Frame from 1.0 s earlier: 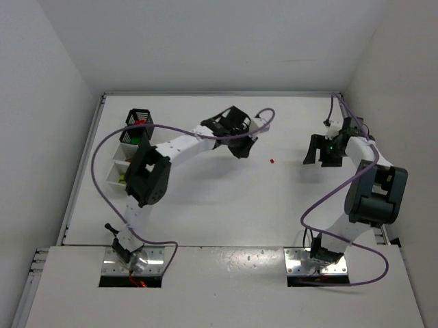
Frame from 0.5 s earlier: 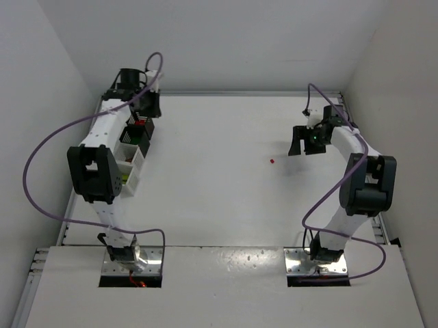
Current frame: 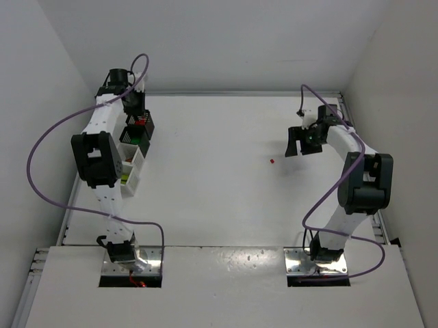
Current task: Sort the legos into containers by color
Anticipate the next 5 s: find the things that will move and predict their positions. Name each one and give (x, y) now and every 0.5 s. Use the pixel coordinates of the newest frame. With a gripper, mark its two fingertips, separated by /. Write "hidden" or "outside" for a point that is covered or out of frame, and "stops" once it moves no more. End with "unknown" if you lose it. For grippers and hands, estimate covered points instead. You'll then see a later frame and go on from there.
robot's left gripper: (144, 115)/(145, 115) (137, 116)/(145, 117) (213, 120)/(217, 123) (260, 158)/(265, 164) (265, 161)/(274, 171) (272, 159)/(278, 165) (273, 159)/(278, 164) (272, 159)/(275, 163) (271, 160)/(273, 162) (267, 158)/(269, 160) (199, 112)/(202, 113)
robot's right gripper: (286, 155)/(302, 154) (286, 156)/(301, 153) (286, 151)/(303, 151) (301, 154)/(322, 158) (310, 155)/(331, 162) (311, 156)/(332, 164) (311, 156)/(332, 165) (311, 156)/(331, 164) (310, 156)/(331, 164) (309, 156)/(330, 164) (299, 152)/(318, 156)

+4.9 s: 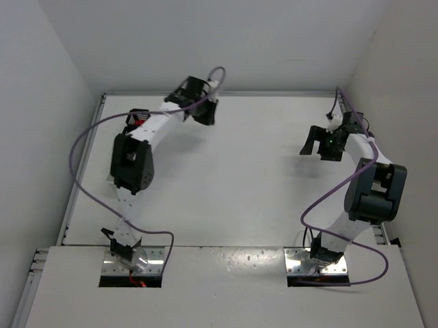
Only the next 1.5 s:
robot's left gripper: (212, 122)/(214, 123) (146, 102)/(148, 102) (138, 109)/(141, 108) (134, 114)/(142, 113)
robot's right gripper: (300, 153)/(320, 158) (289, 143)/(308, 143) (284, 145)/(304, 144) (283, 147)/(303, 146)

